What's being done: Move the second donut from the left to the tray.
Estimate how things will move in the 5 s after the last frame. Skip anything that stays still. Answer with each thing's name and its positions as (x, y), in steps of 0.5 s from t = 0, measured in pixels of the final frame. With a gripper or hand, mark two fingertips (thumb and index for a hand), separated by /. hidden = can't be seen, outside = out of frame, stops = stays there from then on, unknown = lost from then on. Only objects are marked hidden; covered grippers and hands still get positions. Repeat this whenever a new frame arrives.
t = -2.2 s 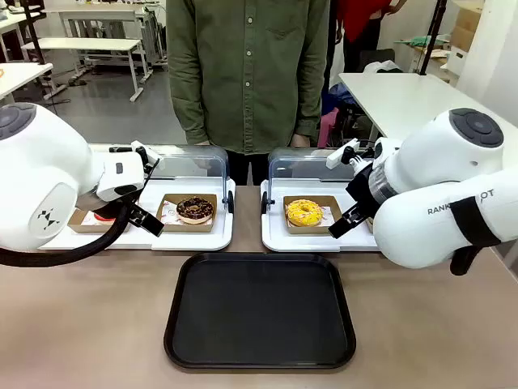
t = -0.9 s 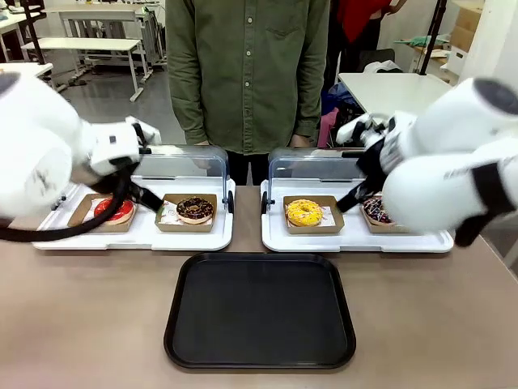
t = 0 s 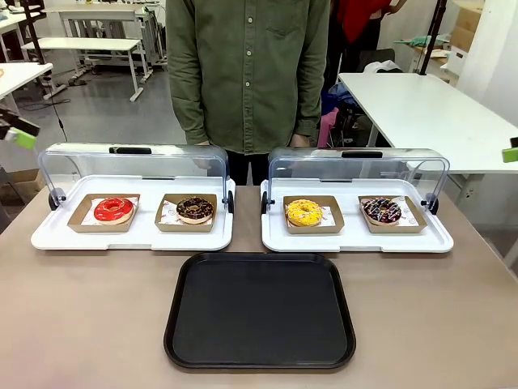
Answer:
robot's left gripper: (30, 145)/(36, 133) outside/(6, 136) stops
robot's right gripper: outside/(510, 156) outside outside stops

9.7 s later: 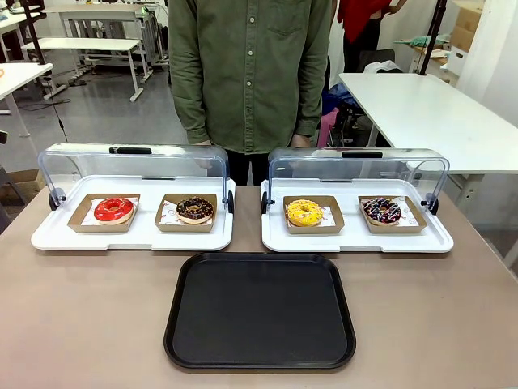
human hand on the left: (211, 161)/(207, 169) (211, 161)/(207, 169) (212, 158)/(207, 168) (201, 127)/(205, 146) (189, 121)/(189, 145) (190, 127)/(188, 153) (188, 128)/(187, 154) (187, 128)/(187, 154) (189, 126)/(188, 154) stops
human hand on the right: (291, 156)/(295, 167) (291, 156)/(295, 167) (291, 156)/(295, 167) (289, 156)/(293, 167) (287, 156)/(291, 167) (282, 156)/(287, 167) (274, 151)/(278, 161) (274, 152)/(280, 163) (289, 157)/(294, 167) (307, 160)/(311, 169) (304, 159)/(308, 169)
robot's left gripper: outside/(5, 137) outside/(5, 137) outside/(5, 137) outside/(5, 137) outside/(5, 137) outside/(5, 137) outside/(5, 137) outside/(5, 137) (17, 143)/(29, 124) (87, 158)/(102, 132) (136, 200)/(148, 170)

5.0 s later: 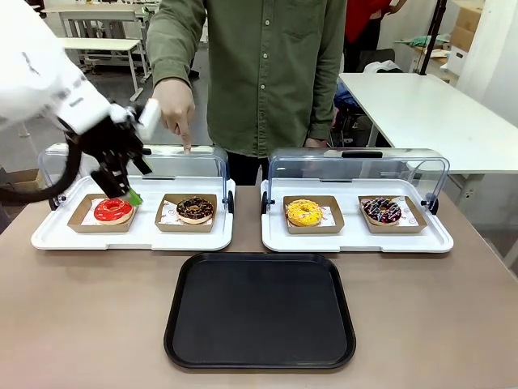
human hand on the left: (191, 124)/(188, 152) (190, 124)/(188, 153) (190, 124)/(188, 153) (189, 124)/(188, 153) (189, 124)/(188, 153) (189, 124)/(188, 153) (189, 124)/(188, 153) (189, 124)/(188, 153) (189, 124)/(188, 153) (200, 135)/(195, 155) (210, 145)/(202, 156)
robot's left gripper: (136, 200)/(148, 170) (155, 232)/(165, 203) (155, 232)/(166, 203) (155, 234)/(166, 206) (157, 233)/(166, 205) (160, 235)/(169, 208) (165, 235)/(171, 218) (164, 234)/(169, 221) (165, 230)/(166, 229) (167, 228)/(167, 228) (166, 220)/(166, 220)

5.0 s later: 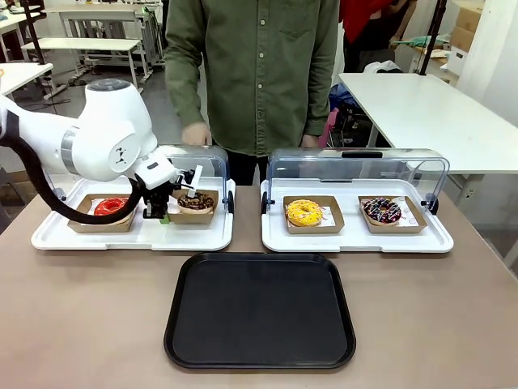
chocolate sprinkle donut in cardboard box: (192, 206) (183, 196) (193, 207) (225, 235) (254, 271) (258, 291) (258, 297) stops
human hand on the left: (210, 145)/(202, 156) (214, 155)/(208, 165) (216, 159)/(211, 169) (215, 160)/(210, 169) (216, 160)/(211, 169) (217, 160)/(212, 169) (217, 160)/(212, 169) (217, 160)/(212, 169) (218, 160)/(213, 169) stops
robot's left gripper: (166, 220)/(166, 220) (151, 209)/(151, 208) (156, 240)/(157, 239) (193, 260)/(194, 259) (225, 300)/(225, 299) (229, 325)/(229, 324) (233, 329)/(233, 329) (230, 345)/(235, 308) (225, 329)/(231, 290) (214, 317)/(224, 269) (214, 319)/(224, 271)

